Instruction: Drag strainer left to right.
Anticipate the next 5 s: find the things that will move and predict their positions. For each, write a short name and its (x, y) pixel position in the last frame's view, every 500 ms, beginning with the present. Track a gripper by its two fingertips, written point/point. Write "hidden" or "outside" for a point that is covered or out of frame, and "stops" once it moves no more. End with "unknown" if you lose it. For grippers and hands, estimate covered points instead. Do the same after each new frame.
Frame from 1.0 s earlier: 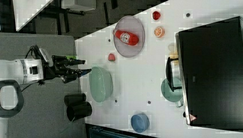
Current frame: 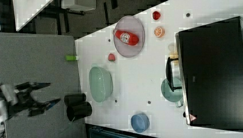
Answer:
green oval strainer: (101, 84) (101, 84) (101, 84) (102, 84) (104, 84) (106, 84) (112, 83) (123, 82) (133, 82) (137, 81) (140, 80)
robot gripper: (51, 84)/(61, 99) (70, 84)/(76, 98) (89, 84)/(91, 97) (98, 81)/(100, 95) (103, 79)/(105, 94) (107, 77)/(110, 93) (116, 76)/(118, 92) (127, 75)/(130, 92) (139, 73)/(141, 91) (144, 72)/(146, 90) (150, 71)/(152, 90)

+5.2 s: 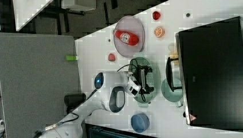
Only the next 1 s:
robot gripper: (152, 71)/(154, 89) (122, 69)/(128, 85) (100, 67)/(109, 82)

